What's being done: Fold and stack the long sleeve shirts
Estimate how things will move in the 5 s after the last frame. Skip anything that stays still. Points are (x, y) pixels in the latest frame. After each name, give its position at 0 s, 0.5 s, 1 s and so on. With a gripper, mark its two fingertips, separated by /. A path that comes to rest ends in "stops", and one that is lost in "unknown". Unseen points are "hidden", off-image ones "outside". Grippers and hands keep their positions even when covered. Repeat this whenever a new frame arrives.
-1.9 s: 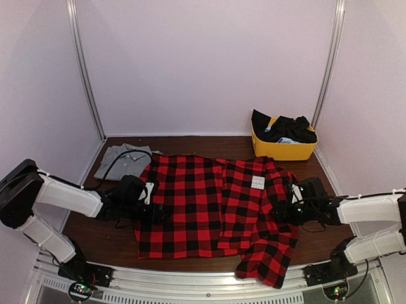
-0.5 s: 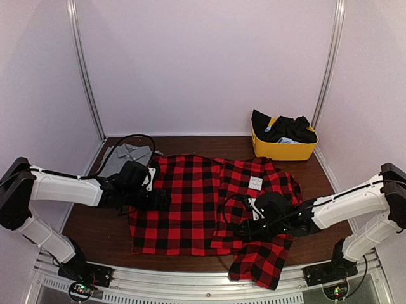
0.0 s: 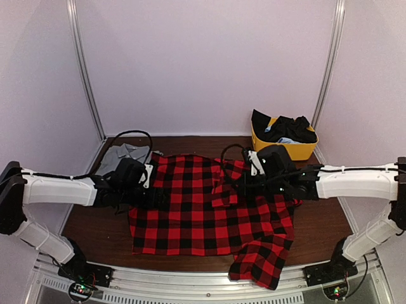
red and black plaid shirt: (216, 211) (216, 209) (216, 209) (216, 210) (216, 210) (216, 210) (216, 210) (216, 210) (216, 205) (217, 199) (218, 196)
left gripper: (169, 205)/(170, 195) (167, 200)/(169, 191) (168, 199)/(169, 189) (169, 198)/(170, 188) (171, 196)/(172, 186) (171, 199)/(172, 189) (168, 206)/(170, 196) (166, 209)/(168, 200) (166, 220)/(170, 210) (167, 233)/(173, 223) (165, 239)/(173, 229)
right gripper: (233, 187)/(233, 183) (242, 142)/(242, 138) (241, 142)/(241, 138) (244, 156)/(243, 150) (258, 191)/(256, 181) (254, 246)/(250, 237) (248, 263)/(242, 254) (250, 274)/(243, 265) (255, 246)/(250, 240) (260, 214)/(257, 211) (260, 202)/(257, 199)

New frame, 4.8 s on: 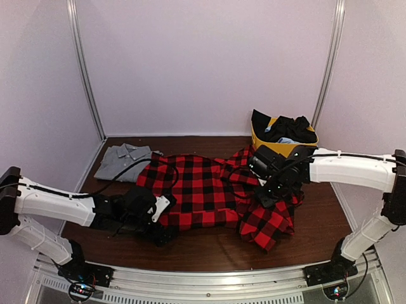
left gripper: (170, 242)/(178, 231) (160, 236)/(167, 225) (154, 232)/(160, 223) (155, 230)/(158, 226) (142, 210)/(144, 207) (147, 213)/(150, 210) (148, 211)/(152, 204) (145, 208)/(150, 198) (144, 206)/(149, 196) (156, 211)/(159, 201) (159, 211)/(162, 201)
right gripper: (259, 202)/(257, 199) (261, 202)/(258, 198) (262, 201)/(259, 198) (263, 201)/(260, 198) (266, 199)/(263, 195) (258, 189)/(256, 186) (259, 188)/(256, 184) (269, 187)/(263, 180) (280, 208)/(275, 199) (284, 207)/(282, 197) (285, 213)/(283, 203)

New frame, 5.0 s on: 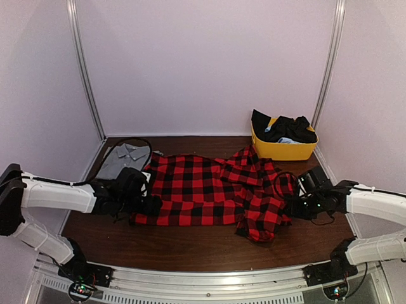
left gripper: (159, 211)/(162, 201) (158, 216)/(161, 207) (155, 220)/(157, 216) (155, 218)/(157, 214) (153, 222)/(155, 218) (156, 220)/(160, 210) (163, 211)/(168, 201) (171, 203)/(179, 191) (189, 206)/(202, 196) (214, 210)/(229, 201) (232, 210)/(245, 200)
right gripper: (285, 213)/(283, 203) (285, 213)/(284, 206) (287, 200)/(286, 196) (290, 195)/(289, 191) (289, 194)/(288, 190) (275, 214)/(273, 205) (267, 216)/(266, 208) (263, 187)/(262, 183) (260, 172)/(260, 169) (258, 168)/(258, 164) (257, 167)/(257, 163)

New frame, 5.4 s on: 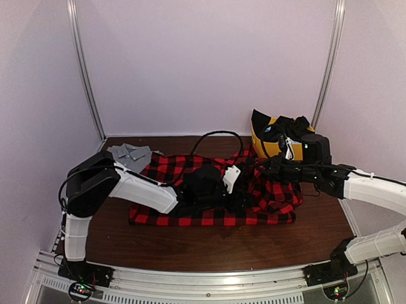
left gripper: (245, 208)/(255, 198) (242, 184)/(248, 178) (239, 160)/(241, 157) (228, 125)/(229, 121) (229, 114)/(230, 111) (229, 114)/(230, 111) (229, 118)/(230, 115) (227, 128)/(228, 124) (228, 120)/(228, 116) stops
right gripper: (257, 167)/(257, 163) (259, 168)/(259, 164) (262, 170)/(262, 165) (267, 187)/(265, 180) (264, 200)/(263, 191) (259, 206)/(259, 198) (259, 203)/(259, 197) (264, 194)/(263, 189) (261, 202)/(260, 196) (261, 210)/(260, 202) (249, 223)/(247, 214)

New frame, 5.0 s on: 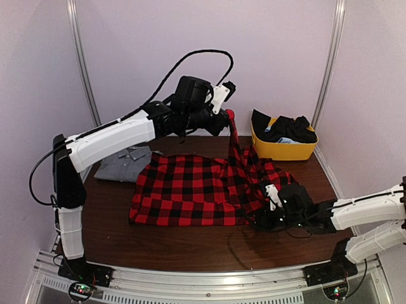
left gripper: (228, 118)/(229, 114) (228, 119)/(228, 115) (227, 123)/(228, 120) (223, 132)/(224, 128) (220, 140)/(221, 136) (200, 171)/(202, 168) (182, 196)/(184, 193) (173, 215)/(175, 211) (166, 219)/(171, 213) (161, 220)/(167, 212) (160, 219)/(164, 211)
right gripper: (250, 224)/(248, 215) (234, 208)/(232, 200) (243, 203)/(242, 197) (246, 206)/(245, 200) (250, 210)/(249, 203) (258, 207)/(257, 199) (256, 212)/(255, 204) (255, 214)/(255, 206) (254, 213)/(254, 206) (253, 213)/(252, 206) (252, 215)/(251, 208)

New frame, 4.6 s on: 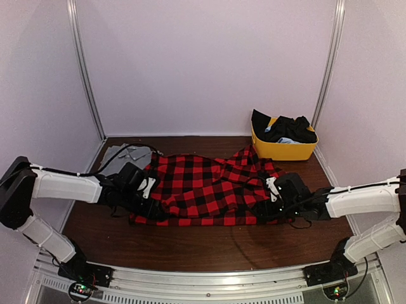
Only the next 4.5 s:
red and black plaid shirt: (216, 190) (216, 190) (216, 190) (216, 190) (216, 190) (216, 190) (216, 191) (218, 196) (219, 201) (219, 206)
left gripper: (160, 220)/(166, 212) (159, 219)/(164, 211) (159, 216)/(161, 213) (152, 210)/(154, 207) (152, 211)/(155, 205) (158, 197)/(161, 187) (166, 214)/(169, 207) (172, 222)/(174, 218) (174, 219)/(177, 212) (176, 217)/(181, 206)
right gripper: (252, 213)/(252, 206) (251, 215)/(251, 209) (251, 216)/(250, 210) (251, 216)/(251, 210) (253, 212)/(252, 205) (251, 205)/(250, 197) (255, 209)/(254, 204) (259, 213)/(258, 209) (255, 198)/(254, 192) (250, 183)/(249, 175)

